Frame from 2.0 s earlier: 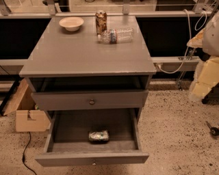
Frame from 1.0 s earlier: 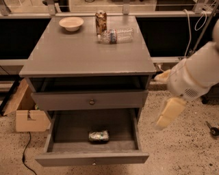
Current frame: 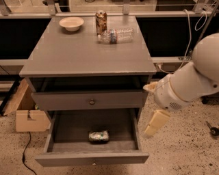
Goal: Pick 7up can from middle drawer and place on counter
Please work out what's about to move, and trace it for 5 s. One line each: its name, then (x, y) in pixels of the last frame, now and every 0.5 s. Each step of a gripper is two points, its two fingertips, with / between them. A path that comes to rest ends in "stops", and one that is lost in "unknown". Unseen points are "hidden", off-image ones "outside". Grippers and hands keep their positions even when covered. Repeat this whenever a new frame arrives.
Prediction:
white gripper with yellow fingers: (144, 88)/(145, 136) (135, 98)/(136, 146) (131, 105)/(131, 150) (125, 112)/(124, 153) (119, 119)/(117, 156) (115, 118)/(113, 152) (112, 117)/(109, 148) (110, 116)/(107, 146) (108, 117)/(105, 145) (105, 119)/(102, 147) (101, 123)/(99, 148)

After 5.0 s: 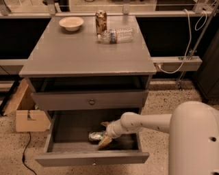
silver and green 7up can: (99, 136) (99, 136) (101, 136) (110, 127) (121, 120) (121, 110) (122, 100) (123, 75) (125, 62) (118, 53) (113, 45)
white gripper with yellow fingers: (101, 123)/(99, 148) (100, 128)/(99, 143) (102, 129)/(101, 142) (110, 119)/(110, 133) (119, 112)/(121, 127) (120, 101)/(123, 118) (120, 91)/(124, 109) (122, 65)/(125, 85) (124, 52)/(127, 72) (118, 45)/(120, 62) (115, 37)/(114, 53)

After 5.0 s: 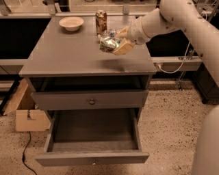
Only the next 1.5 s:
silver and green 7up can: (113, 45) (107, 45) (101, 44) (98, 43)
white gripper with yellow fingers: (115, 37)/(114, 53) (109, 36)/(108, 52) (104, 36)/(102, 51) (100, 36)/(98, 50)

